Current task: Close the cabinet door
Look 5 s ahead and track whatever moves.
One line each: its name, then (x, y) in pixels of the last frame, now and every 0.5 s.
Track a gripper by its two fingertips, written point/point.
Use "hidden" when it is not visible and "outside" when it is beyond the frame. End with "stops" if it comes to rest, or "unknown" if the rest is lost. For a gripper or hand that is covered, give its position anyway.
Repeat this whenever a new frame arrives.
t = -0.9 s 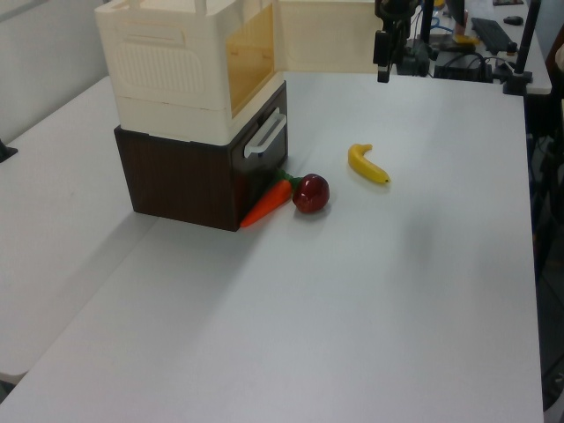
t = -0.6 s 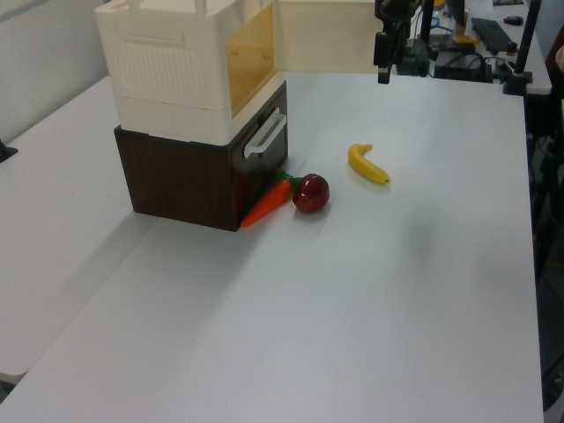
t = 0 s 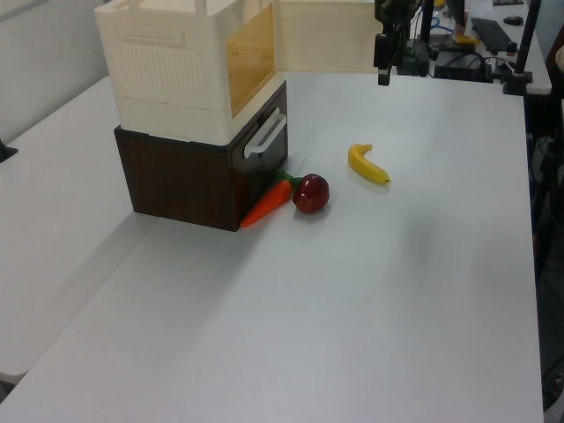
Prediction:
cream cabinet door with orange handle: (336, 36) (336, 36) (336, 36) (336, 36) (336, 36) (336, 36) (336, 36) (336, 36) (333, 42) (307, 53) (273, 59)
black robot gripper: (383, 85)/(380, 66) (384, 85)/(380, 67) (388, 83)/(387, 78) (389, 82)/(389, 78) (390, 41)/(389, 38) (392, 9)/(391, 6) outside outside (360, 19)/(360, 16) (327, 33)/(327, 30) (290, 43)/(289, 39)

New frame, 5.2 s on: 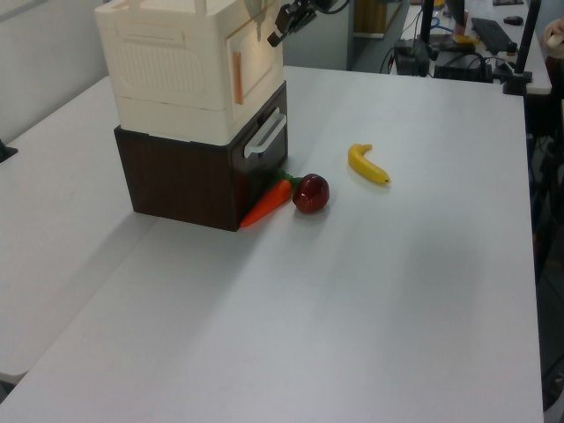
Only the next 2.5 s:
black robot gripper: (272, 44)/(271, 40) (279, 51)/(277, 47) (294, 65)/(294, 61) (367, 77)/(367, 74) (395, 78)/(395, 75) (394, 80)/(391, 68)

